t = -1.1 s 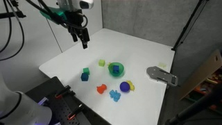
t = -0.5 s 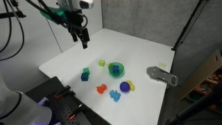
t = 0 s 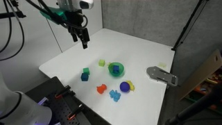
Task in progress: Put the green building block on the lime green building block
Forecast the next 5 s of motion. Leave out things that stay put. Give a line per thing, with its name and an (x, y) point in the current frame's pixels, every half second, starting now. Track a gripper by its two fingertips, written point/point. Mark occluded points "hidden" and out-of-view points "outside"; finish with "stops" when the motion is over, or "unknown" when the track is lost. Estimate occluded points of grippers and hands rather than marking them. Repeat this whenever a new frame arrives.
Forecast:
gripper: (85, 49)/(76, 43) (88, 47)/(79, 41) (95, 46)/(87, 41) (97, 51)/(89, 46) (95, 50)/(87, 47) (96, 51)/(88, 47) (93, 56)/(85, 53) (91, 62)/(84, 58) (89, 69)/(83, 64) (89, 71)/(84, 66) (90, 71)/(85, 66)

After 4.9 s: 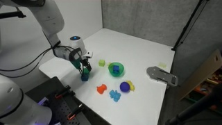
green building block: (86, 71) (86, 71) (86, 71) (86, 71) (90, 69) (96, 62) (99, 59) (101, 60) stops
gripper: (90, 71)/(85, 66) (90, 72)/(86, 67) (89, 72)/(85, 67) (88, 73)/(86, 69) (92, 70)/(90, 66) (99, 63)/(96, 60) (102, 59)/(99, 57) (103, 60)/(100, 58) (104, 57)/(99, 53) (105, 51)/(98, 47) (100, 51)/(93, 47)

